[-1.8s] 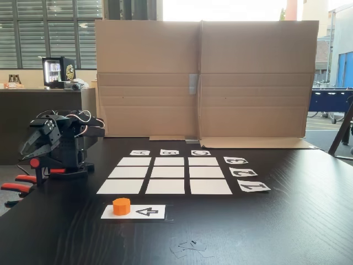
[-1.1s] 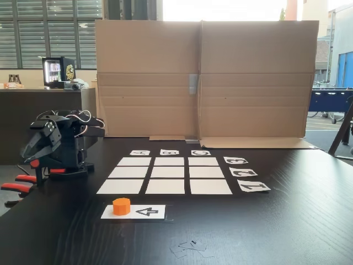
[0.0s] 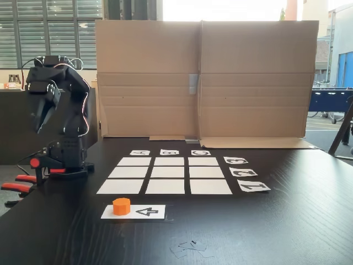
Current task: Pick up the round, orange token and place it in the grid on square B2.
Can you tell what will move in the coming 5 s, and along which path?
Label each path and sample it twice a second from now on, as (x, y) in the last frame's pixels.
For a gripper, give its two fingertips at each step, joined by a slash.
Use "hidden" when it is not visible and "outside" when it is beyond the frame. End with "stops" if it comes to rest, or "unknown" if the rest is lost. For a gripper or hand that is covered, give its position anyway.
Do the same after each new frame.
orange token: (121, 206) (121, 206) (121, 206) (121, 206) (121, 206) (121, 206) (121, 206) (121, 206) (122, 206) (120, 206) (131, 179)
black robot gripper: (37, 134)/(37, 131) (49, 131)/(50, 130) (78, 149)/(81, 149) (93, 161)/(108, 155) (104, 174)/(128, 167) (108, 188)/(136, 184) (109, 197)/(143, 193) (110, 203)/(148, 197) (115, 203)/(154, 199) (113, 204)/(135, 209) (125, 180)/(142, 182)

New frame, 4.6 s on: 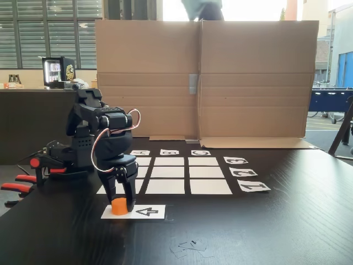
orange token: (120, 206) (136, 168) (152, 130) (164, 122) (168, 140) (166, 158) (166, 166) (166, 168) stops
black robot gripper: (113, 205)/(130, 211) (130, 171)/(146, 171) (146, 136)/(161, 131) (159, 128)/(172, 121) (162, 145)/(177, 140) (160, 161)/(174, 159) (160, 169)/(174, 167) (158, 171)/(183, 162) (157, 163)/(181, 134) (119, 157)/(128, 131) (55, 162)/(56, 160)

